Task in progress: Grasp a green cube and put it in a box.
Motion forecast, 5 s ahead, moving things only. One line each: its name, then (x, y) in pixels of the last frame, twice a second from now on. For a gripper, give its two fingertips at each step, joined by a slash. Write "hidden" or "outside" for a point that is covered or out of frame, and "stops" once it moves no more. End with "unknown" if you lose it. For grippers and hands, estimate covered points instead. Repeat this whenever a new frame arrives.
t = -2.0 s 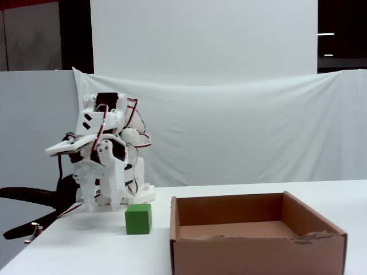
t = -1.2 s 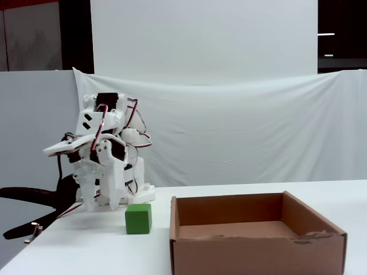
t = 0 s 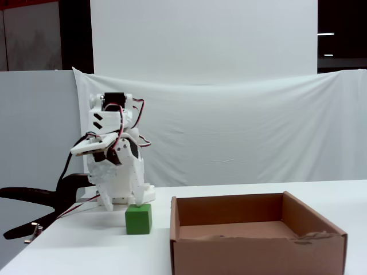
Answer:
green cube: (138, 219) (138, 219) (138, 219) (138, 219) (138, 219) (137, 218) (138, 206) (148, 189) (167, 179) (203, 180) (213, 192)
white robot gripper: (110, 210)/(139, 206) (111, 202)/(149, 192) (116, 211)/(160, 202) (121, 215)/(160, 207) (124, 219)/(156, 213) (123, 219)/(153, 215) (125, 208)/(153, 203) (135, 190)/(164, 185) (153, 179)/(183, 175) (188, 179)/(218, 175) (197, 191)/(228, 187)

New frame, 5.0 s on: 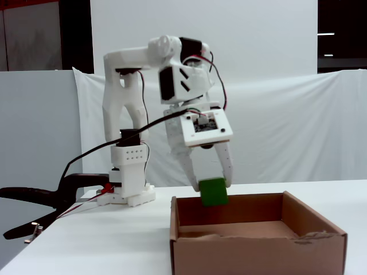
green cube: (213, 192) (210, 207) (207, 222) (206, 225) stops
white robot gripper: (197, 191)/(228, 187) (194, 210)/(227, 207) (190, 229)/(226, 227) (187, 213)/(227, 207) (169, 188)/(213, 180) (134, 183)/(170, 178) (114, 199)/(139, 195) (111, 207)/(133, 204) (107, 215)/(127, 212) (106, 211)/(127, 209) (106, 211)/(130, 207)

